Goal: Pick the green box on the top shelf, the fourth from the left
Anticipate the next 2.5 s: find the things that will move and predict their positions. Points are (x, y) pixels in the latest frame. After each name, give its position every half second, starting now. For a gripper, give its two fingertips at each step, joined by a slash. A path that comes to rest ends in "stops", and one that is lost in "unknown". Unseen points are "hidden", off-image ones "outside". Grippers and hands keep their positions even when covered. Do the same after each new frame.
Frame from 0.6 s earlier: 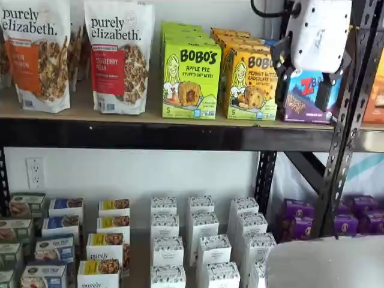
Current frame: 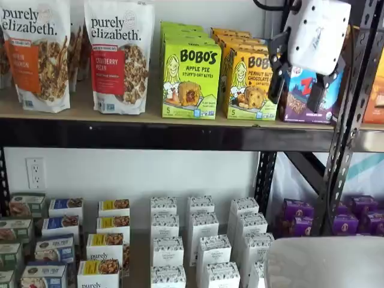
white gripper with black fingers: (273, 101)/(312, 110) (261, 94)/(298, 104) (246, 85)/(283, 94) (238, 79)/(274, 86) (233, 70)/(268, 78) (222, 65)/(256, 72)

